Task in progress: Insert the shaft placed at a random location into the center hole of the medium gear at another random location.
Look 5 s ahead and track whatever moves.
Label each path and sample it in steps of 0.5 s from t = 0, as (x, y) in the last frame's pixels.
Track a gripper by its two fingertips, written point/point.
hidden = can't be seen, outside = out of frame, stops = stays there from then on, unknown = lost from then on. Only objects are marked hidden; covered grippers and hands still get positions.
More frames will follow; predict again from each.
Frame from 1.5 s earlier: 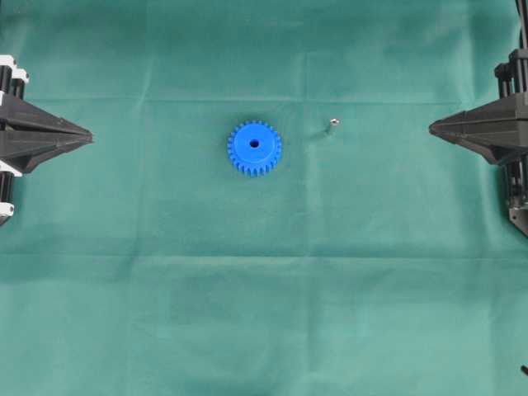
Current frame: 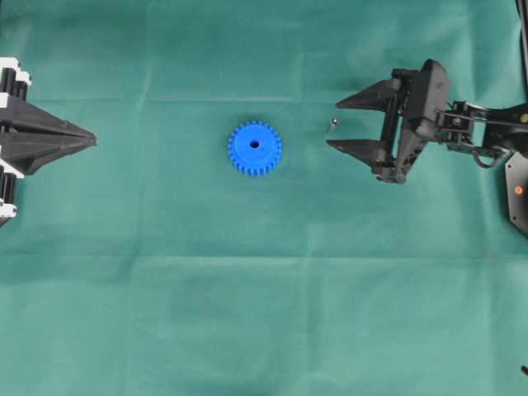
small metal shaft: (332, 126) (332, 126) (332, 126) (336, 118) (331, 115) (308, 124) (273, 127) (257, 129) (252, 130) (252, 125) (253, 132)
right gripper: (336, 105)/(327, 142) (331, 110)/(325, 135) (327, 115)/(324, 128) (329, 109)/(327, 119) (323, 106)/(321, 117) (300, 115)/(298, 126) (264, 118)/(262, 129) (248, 120)/(246, 132) (244, 122)/(243, 133) (243, 116)/(242, 127) (244, 123)/(242, 135)

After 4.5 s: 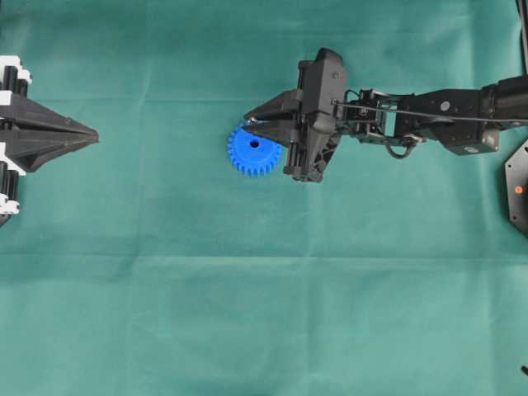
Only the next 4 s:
small metal shaft: (252, 125) (253, 132) (252, 137) (253, 139) (253, 142) stops
right gripper: (243, 116)/(242, 127) (244, 123)/(242, 135) (244, 129)/(242, 141) (245, 132)/(243, 143) (246, 134)/(243, 145) (246, 120)/(240, 160) (246, 106)/(239, 149) (277, 109)/(271, 153) (328, 108)/(323, 153)

